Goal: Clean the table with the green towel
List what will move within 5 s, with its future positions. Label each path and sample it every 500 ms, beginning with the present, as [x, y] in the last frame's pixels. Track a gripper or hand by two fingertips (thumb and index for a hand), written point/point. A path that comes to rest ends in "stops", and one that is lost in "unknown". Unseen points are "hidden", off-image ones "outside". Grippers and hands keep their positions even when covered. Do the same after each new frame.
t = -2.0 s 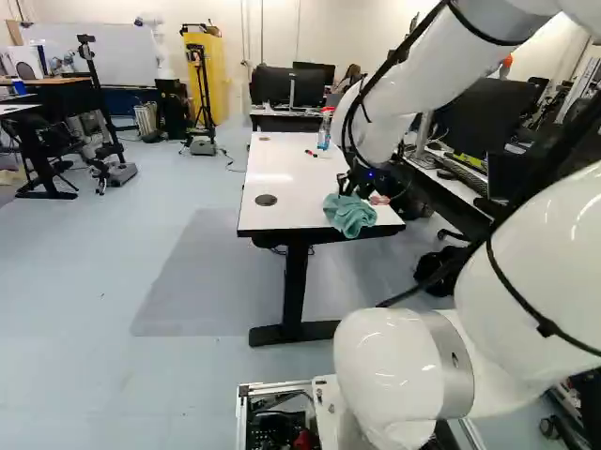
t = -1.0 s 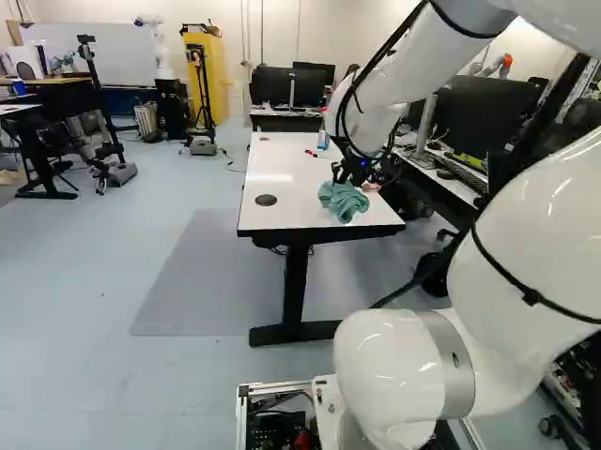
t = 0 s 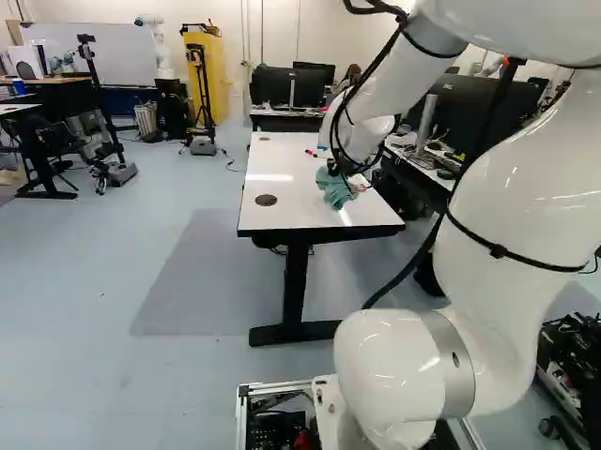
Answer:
green towel: [335, 187] [334, 193] [334, 200] [333, 202] [334, 203] [334, 205] [335, 206] [335, 207] [334, 208] [329, 208] [324, 208]
robot's right gripper: [332, 181]/[337, 181] [331, 186]/[336, 186] [330, 195]/[335, 195] [329, 196]/[335, 196] [330, 198]/[335, 198] [330, 201]/[335, 201] [330, 203]/[335, 204] [330, 205]/[335, 205] [330, 206]/[335, 206] [327, 200]/[332, 200] [317, 201]/[322, 201]

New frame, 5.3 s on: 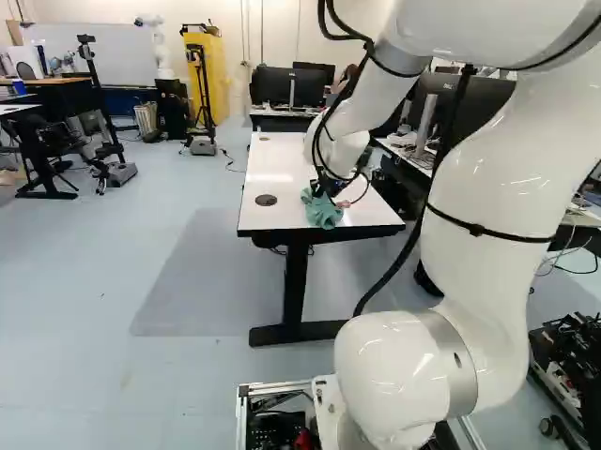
green towel: [321, 208] [331, 211] [340, 206] [331, 204] [323, 206] [326, 210] [334, 212] [340, 209] [336, 206] [327, 205] [316, 207]
robot's right gripper: [316, 205]/[321, 205] [328, 208]/[333, 208] [337, 204]/[342, 204] [328, 200]/[333, 200] [317, 202]/[322, 202] [318, 209]/[323, 209] [330, 210]/[335, 210] [340, 207]/[345, 207] [333, 201]/[338, 201] [321, 203]/[326, 203] [312, 203]/[317, 203]

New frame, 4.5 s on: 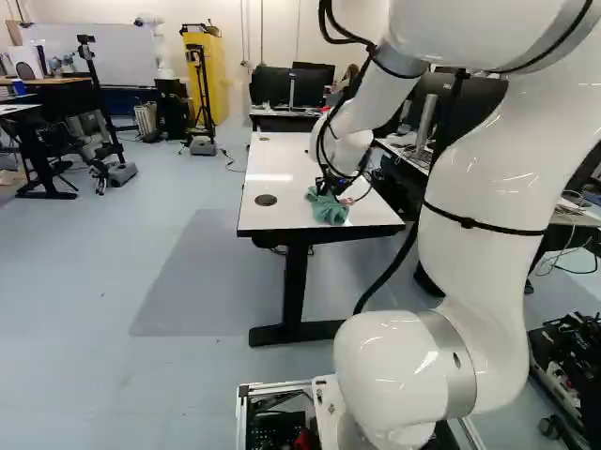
green towel: [327, 205] [316, 207] [326, 205] [333, 211] [335, 215] [330, 214] [316, 206] [302, 198] [286, 188] [278, 179] [276, 186]
human hand: outside outside outside outside outside [16, 192]/[23, 207] [10, 187]/[19, 200] [5, 182]/[15, 193] [2, 187]/[10, 196] [1, 191]/[8, 198] outside
robot's right gripper: [321, 203]/[326, 203] [312, 203]/[317, 203] [321, 200]/[326, 200] [328, 205]/[333, 206] [329, 211]/[335, 212] [328, 213]/[335, 214] [314, 206]/[320, 206] [297, 192]/[303, 192] [281, 182]/[286, 182] [273, 173]/[278, 173] [273, 172]/[278, 172]

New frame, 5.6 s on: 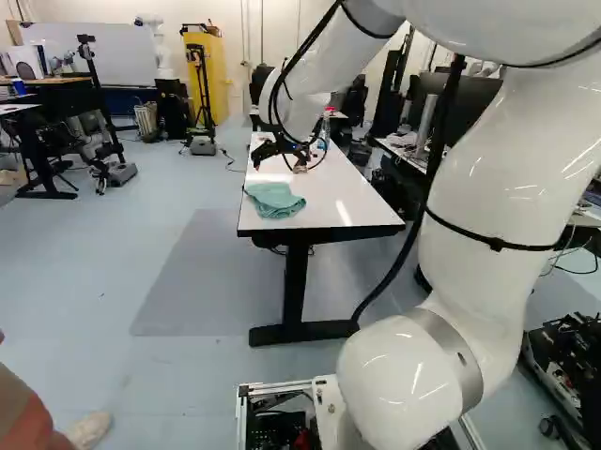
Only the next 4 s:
robot's right gripper: [261, 170]/[291, 171] [258, 169]/[295, 170] [261, 170]/[297, 171] [268, 173]/[304, 174] [278, 179]/[314, 179] [290, 188]/[327, 187] [299, 196]/[338, 195] [305, 202]/[345, 201] [308, 205]/[348, 205]

